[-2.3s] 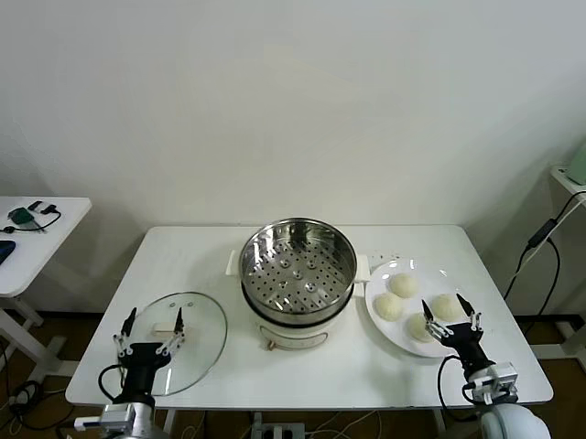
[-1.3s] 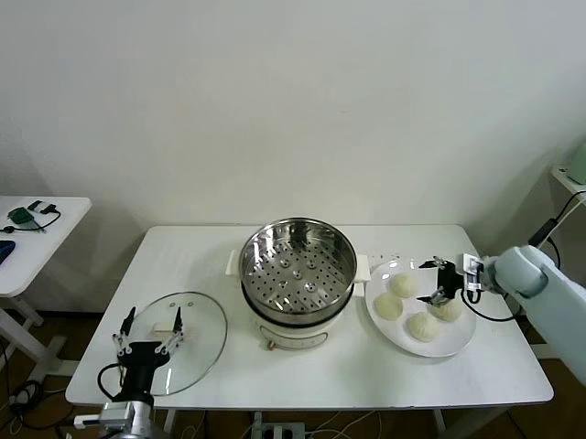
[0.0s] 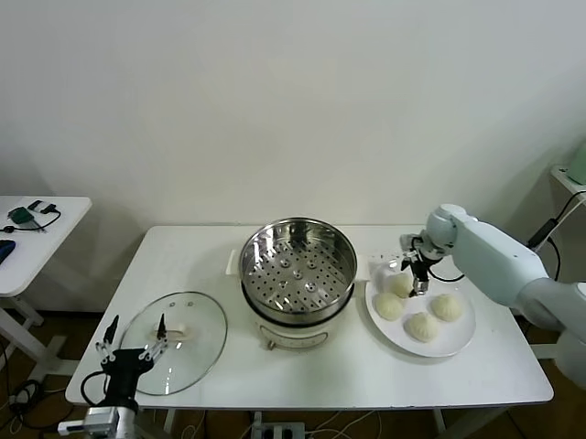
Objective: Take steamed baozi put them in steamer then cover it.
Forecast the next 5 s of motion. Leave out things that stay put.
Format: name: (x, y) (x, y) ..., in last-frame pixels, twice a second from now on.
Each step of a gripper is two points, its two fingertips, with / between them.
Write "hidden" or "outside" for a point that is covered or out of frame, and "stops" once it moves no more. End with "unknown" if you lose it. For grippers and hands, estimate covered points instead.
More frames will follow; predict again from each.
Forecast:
white baozi: (403, 284) (399, 284) (396, 252) (354, 221) (322, 219) (308, 244) (305, 254) stops
robot's left gripper: (117, 315)/(162, 313) (114, 317)/(159, 315) (110, 319)/(156, 317) (115, 322)/(161, 321) (120, 326)/(165, 325) (120, 329)/(165, 328) (122, 331)/(166, 330) (121, 331)/(166, 330) (122, 332)/(167, 331) stops
robot's right gripper: (405, 273)/(412, 300) (406, 274)/(411, 295) (393, 236)/(403, 257) (344, 194)/(366, 209) (303, 218)/(329, 223) (296, 247)/(321, 247) (290, 250)/(322, 249) (309, 222)/(343, 229) (383, 225)/(403, 254) (403, 274)/(413, 305) (393, 292)/(399, 321)

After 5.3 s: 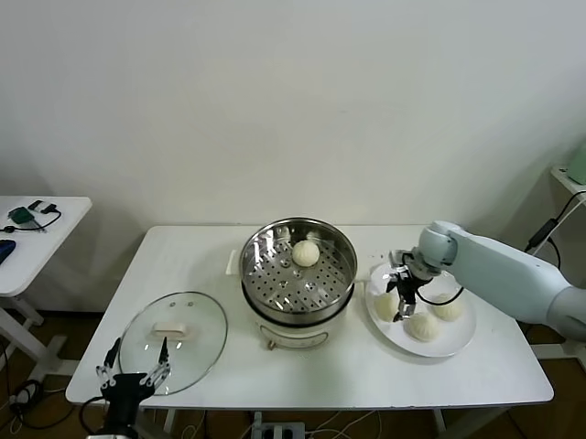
white baozi: (389, 306) (379, 269) (369, 231) (333, 227) (281, 246) (272, 273) stops
robot's left gripper: (120, 337)/(165, 335) (119, 338)/(164, 336) (126, 336)/(171, 335) (135, 333)/(180, 334) (134, 333)/(179, 334) (133, 335)/(178, 335) (136, 335)/(180, 336) (133, 334)/(178, 336) (129, 340)/(174, 341) (125, 346)/(170, 347) (127, 349)/(172, 349)
robot's right gripper: (391, 295)/(396, 323) (394, 285)/(398, 308) (384, 220)/(387, 244) (318, 204)/(320, 229) (283, 238)/(286, 264) (275, 258)/(278, 287) (286, 248)/(290, 280) (360, 239)/(368, 271) (416, 278)/(426, 310) (425, 308)/(436, 340) (421, 311)/(431, 342)

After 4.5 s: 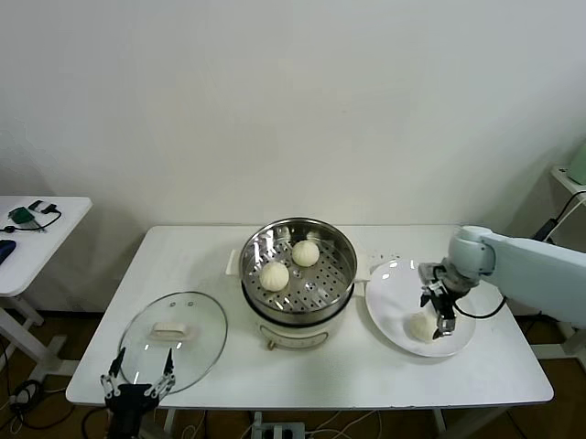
white baozi: (422, 327) (422, 327) (421, 324) (388, 284) (355, 245) (313, 273) (305, 298) stops
robot's left gripper: (125, 346)/(170, 347) (127, 349)/(172, 349) (126, 350)/(172, 350) (126, 348)/(172, 349) (127, 346)/(172, 347) (129, 342)/(175, 344) (132, 341)/(176, 343) (131, 341)/(176, 343) (133, 337)/(178, 340) (133, 338)/(178, 341) (129, 342)/(175, 345)
robot's right gripper: (425, 308)/(436, 340) (421, 311)/(431, 342) (421, 313)/(429, 337) (403, 262)/(421, 283) (348, 231)/(376, 242) (300, 274)/(329, 276) (292, 301)/(321, 299) (291, 295)/(328, 294) (315, 237)/(346, 256) (404, 233)/(419, 264) (444, 276)/(454, 307)

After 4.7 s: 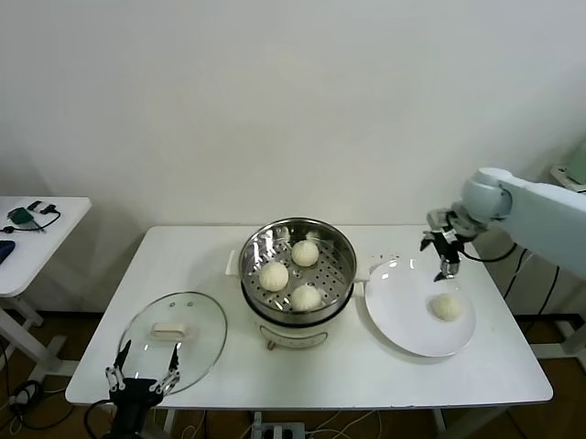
white baozi: (447, 306) (447, 306) (448, 306) (446, 302) (420, 263) (376, 226) (331, 237) (326, 266) (329, 271) stops
robot's left gripper: (131, 339)/(176, 342) (129, 343)/(174, 346) (130, 346)/(175, 349) (130, 347)/(175, 350) (137, 343)/(181, 347) (148, 343)/(192, 349) (154, 341)/(197, 348) (149, 341)/(192, 348) (149, 342)/(192, 348) (149, 340)/(192, 347) (149, 335)/(192, 341)
robot's right gripper: (426, 253)/(438, 284) (451, 288)/(459, 318) (448, 295)/(454, 324) (447, 298)/(452, 321) (428, 255)/(431, 277) (377, 211)/(379, 233) (335, 229)/(337, 253) (329, 257)/(333, 280) (331, 261)/(335, 286) (330, 249)/(335, 279) (333, 214)/(335, 246)

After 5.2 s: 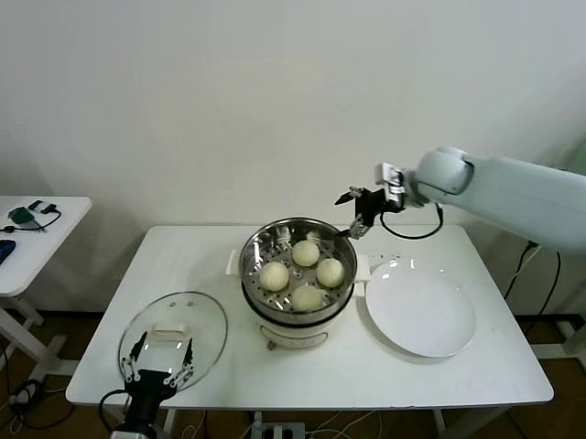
glass lid with white handle: (173, 343) (173, 343) (173, 343) (173, 343) (173, 343) (173, 343) (172, 343) (167, 338) (150, 319) (155, 287) (216, 263)
robot's left gripper: (148, 332)/(191, 338) (134, 318)/(180, 323) (127, 300)/(168, 317) (152, 305)/(167, 331) (167, 313)/(174, 338) (166, 303)/(172, 327) (169, 297)/(175, 315) (171, 304)/(173, 308) (153, 290)/(154, 292) (138, 248)/(139, 250) (208, 222)/(209, 224)
robot's right gripper: (339, 206)/(337, 239) (357, 192)/(342, 223) (393, 201)/(365, 222) (440, 234)/(408, 245) (457, 259)/(423, 267) (456, 265)/(422, 273) (453, 270)/(419, 278) (451, 270)/(418, 278) (456, 268)/(423, 277) stops

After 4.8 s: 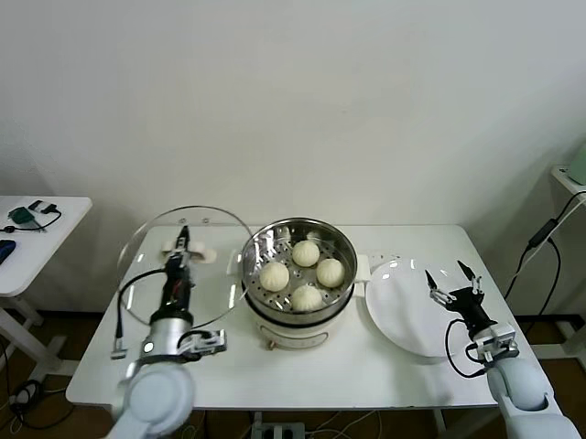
glass lid with white handle: (188, 268) (257, 256) (296, 261) (299, 264) stops
robot's left gripper: (176, 229)/(177, 232) (249, 215)/(250, 217) (292, 219)/(292, 221) (299, 224)/(300, 227) (302, 225)/(302, 228) (298, 228)/(299, 231) (299, 228)/(299, 231) (296, 222)/(297, 232) (288, 220)/(292, 246) (264, 227)/(275, 255) (173, 246)/(204, 268)

